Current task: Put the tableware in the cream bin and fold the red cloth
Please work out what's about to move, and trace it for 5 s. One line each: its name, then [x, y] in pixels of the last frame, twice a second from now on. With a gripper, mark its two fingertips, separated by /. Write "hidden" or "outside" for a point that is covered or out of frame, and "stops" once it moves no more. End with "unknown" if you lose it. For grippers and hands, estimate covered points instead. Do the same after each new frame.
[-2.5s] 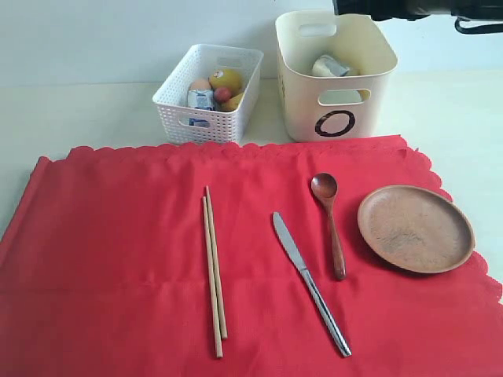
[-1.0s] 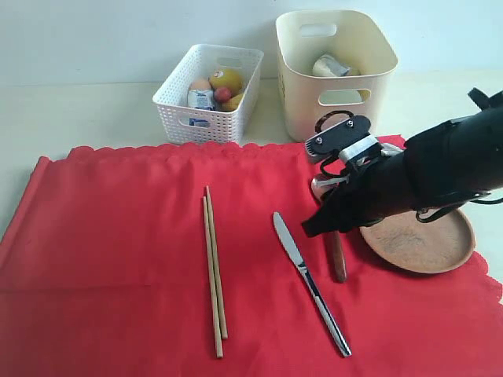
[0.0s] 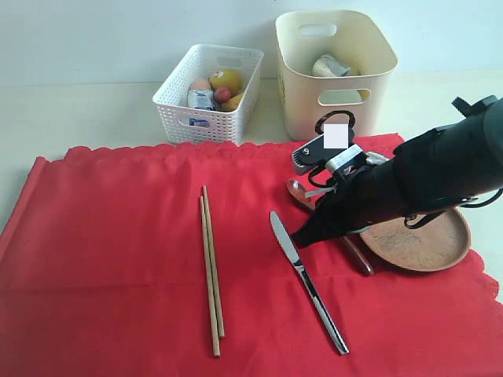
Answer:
wooden spoon: [325, 221] [310, 149] [306, 60] [315, 16] [317, 11] [309, 55] hidden hidden hidden hidden hidden
black robot gripper: [294, 242]/[308, 235] [283, 175]/[296, 170] [270, 79]/[281, 77] [263, 34]/[274, 32] [261, 32]/[271, 29] [262, 39]/[286, 32] [280, 37]/[305, 30] [304, 31]/[325, 26] [342, 14]/[355, 22] [362, 57]/[373, 57] [381, 107]/[388, 119]

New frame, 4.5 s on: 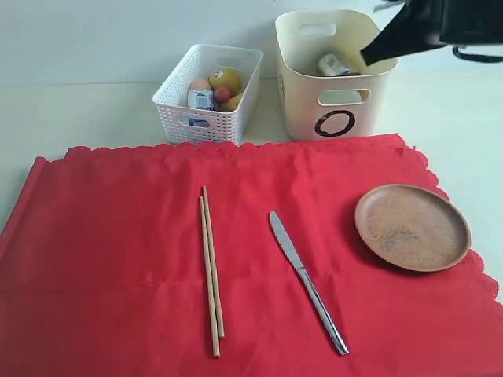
brown wooden plate: [413, 228] [413, 228] [413, 228] [413, 228] [411, 227] [401, 228] [385, 229] [367, 225] [321, 152] [311, 46] [327, 32]
black robot gripper: [362, 57]/[373, 57] [381, 107]/[388, 119] [428, 141]/[432, 170] [439, 168]/[457, 196] [425, 185]/[441, 216] [417, 182]/[432, 215] [414, 183]/[421, 205] [411, 181]/[407, 191] [371, 123]/[369, 129] [363, 38]/[363, 45] [379, 15]/[386, 24]

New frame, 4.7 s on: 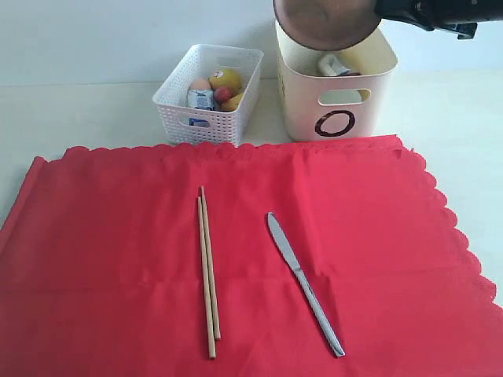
brown wooden plate: [328, 4] [326, 50] [327, 69] [327, 69] [327, 69] hidden hidden hidden [327, 69] stops
black robot gripper: [377, 6]/[377, 13] [379, 21]/[392, 32] [380, 30]/[397, 41] [340, 35]/[351, 46] [255, 75]/[261, 85] [205, 145]/[223, 144] [156, 210]/[195, 199] [139, 236]/[187, 222] [144, 263]/[188, 250] [151, 265]/[192, 254] [153, 257]/[187, 250]

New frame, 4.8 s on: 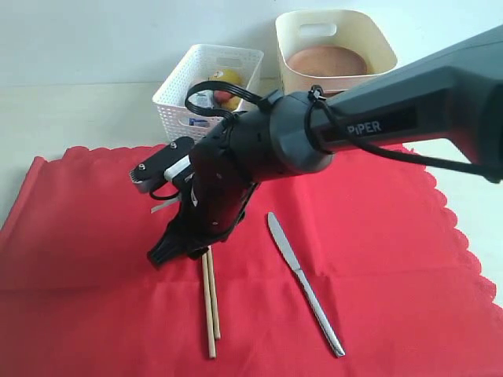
wooden chopstick: [206, 277] [210, 259] [215, 241] [219, 143] [257, 54] [291, 22] [323, 2] [311, 27] [291, 57] stops
wooden chopstick: [210, 262] [214, 250] [218, 237] [221, 140] [260, 51] [295, 20] [327, 1] [319, 28] [310, 63] stops
black robot gripper: [155, 262]/[194, 254] [149, 251]/[176, 245] [144, 241]/[157, 237] [152, 131]/[163, 130] outside outside outside outside outside [317, 2]/[351, 8] outside

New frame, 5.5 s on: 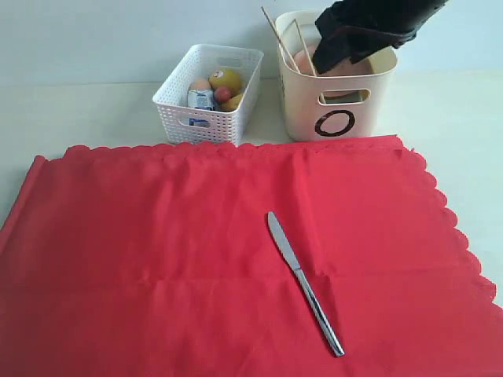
metal table knife: [304, 283] [304, 283] [301, 282] [295, 282] [292, 279] [292, 270] [274, 215] [230, 144] [209, 178] stops
black robot gripper: [317, 68]/[353, 60] [287, 198]/[322, 191] [269, 268]/[305, 260] [261, 291]/[295, 283] [259, 287]/[278, 282] [260, 282]/[274, 276] [246, 231]/[259, 225] [217, 124]/[228, 121] [230, 71]/[244, 71] [206, 164]/[235, 161] [174, 195]/[206, 184]

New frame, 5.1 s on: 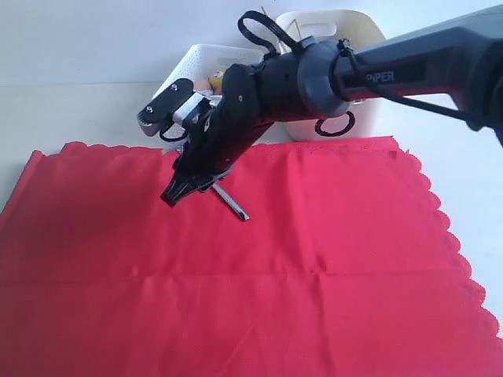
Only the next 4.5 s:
metal table knife: [209, 178] [209, 178] [206, 177] [200, 162] [254, 148] [285, 140] [284, 141] [284, 141] [284, 141] [279, 145]
black robot gripper: [167, 201]/[200, 188] [178, 209]/[209, 198] [176, 201]/[197, 194] [170, 181]/[182, 176] [214, 107]/[226, 105] [235, 79]/[257, 82] [234, 128]/[263, 135] [244, 154]/[273, 157] [249, 160]/[279, 162] [247, 157]/[265, 156]

